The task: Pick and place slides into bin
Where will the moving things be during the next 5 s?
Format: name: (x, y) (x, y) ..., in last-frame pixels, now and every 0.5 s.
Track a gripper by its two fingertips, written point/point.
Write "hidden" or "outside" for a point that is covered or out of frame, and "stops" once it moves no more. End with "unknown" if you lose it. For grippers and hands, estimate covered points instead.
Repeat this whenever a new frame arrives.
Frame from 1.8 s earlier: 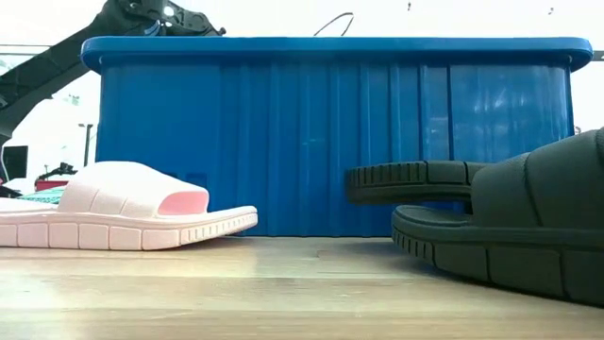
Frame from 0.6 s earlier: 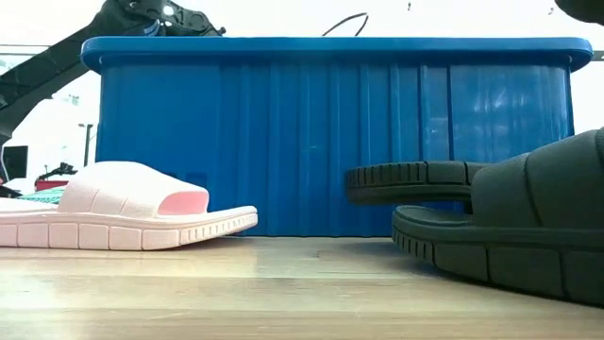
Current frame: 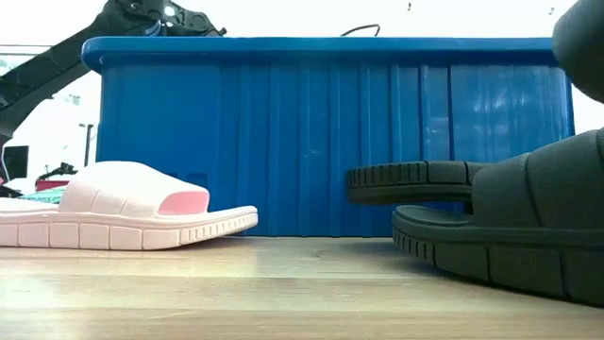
black robot gripper: (359, 198)/(377, 208) (362, 195)/(380, 205) (363, 195)/(382, 204) (365, 195)/(384, 204) (371, 176)/(390, 185) (378, 148)/(397, 158) (388, 133)/(407, 142) (399, 126)/(418, 135) (411, 121)/(430, 130) (415, 137)/(434, 146) (414, 158)/(432, 167)

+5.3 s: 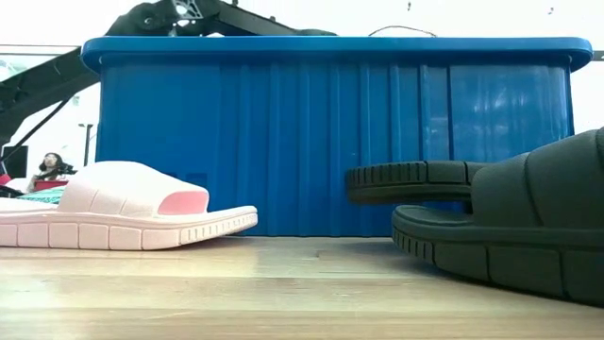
black robot gripper: (411, 170)/(429, 179) (415, 137)/(434, 146) (406, 175)/(425, 184) (408, 167)/(427, 177) (398, 190)/(417, 200) (402, 179)/(421, 188) (406, 170)/(425, 179) (406, 178)/(425, 187) (409, 170)/(428, 179) (413, 157)/(432, 166) (412, 163)/(431, 173)

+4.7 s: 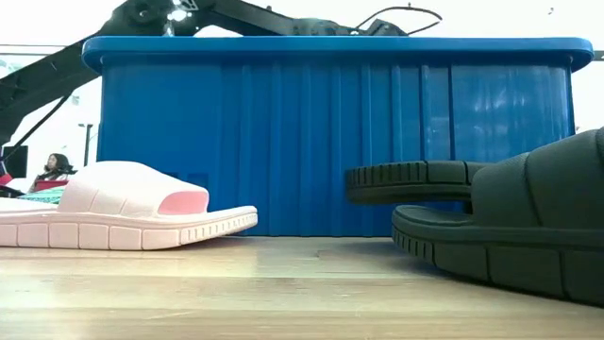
black robot gripper: (415, 151)/(434, 161) (410, 172)/(429, 181) (396, 198)/(415, 208) (392, 205)/(411, 214) (392, 200)/(411, 210) (382, 157)/(401, 167) (373, 118)/(392, 127) outside outside outside outside

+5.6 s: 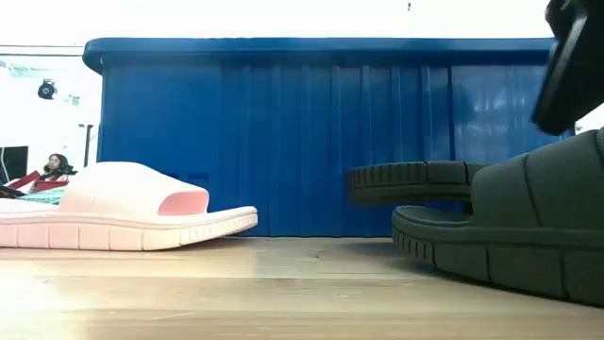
black slide sandal: (493, 196) (492, 199) (491, 201) (491, 204) (491, 206) (491, 206) (491, 206) (491, 207) (487, 190) (479, 146) (478, 111)
black slide sandal: (517, 227) (517, 228) (516, 228) (516, 228) (517, 229) (519, 233) (518, 234) (519, 233) (520, 233) (518, 238) (517, 241)
black robot gripper: (537, 120)/(555, 132) (484, 145)/(492, 167) (431, 171)/(429, 202) (407, 190)/(404, 217) (386, 187)/(388, 203) (377, 188)/(385, 198) (388, 216)/(398, 229) (391, 221)/(401, 231) (386, 184)/(395, 193) (367, 89)/(374, 97) (356, 32)/(361, 40)

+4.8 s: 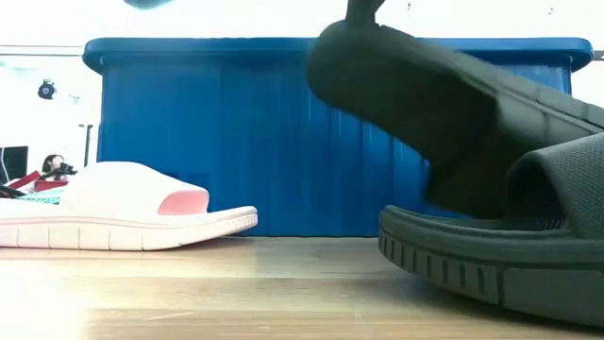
black slide sandal: (474, 119) (484, 99) (405, 125) (295, 173) stops
black robot gripper: (356, 32)/(361, 40) outside outside outside outside (505, 24)/(552, 7) (507, 23)/(549, 43) (475, 20)/(511, 49) (468, 21)/(500, 49) (558, 40)/(593, 64) (512, 68)/(565, 107)

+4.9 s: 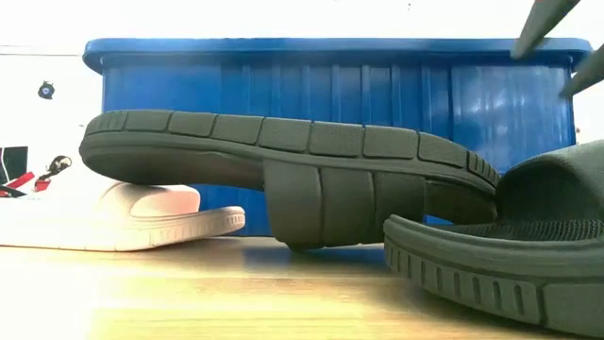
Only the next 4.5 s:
black slide sandal: (293, 174) (293, 174) (293, 174) (283, 184) (248, 196) (278, 94) hidden hidden hidden (444, 24)
pink slide sandal: (107, 212) (107, 212) (107, 212) (107, 212) (85, 213) (96, 212) stops
black robot gripper: (516, 56)/(563, 95) (496, 116)/(569, 154) (463, 139)/(538, 188) (427, 156)/(500, 206) (427, 172)/(457, 200) (425, 35)/(438, 44) outside outside outside outside

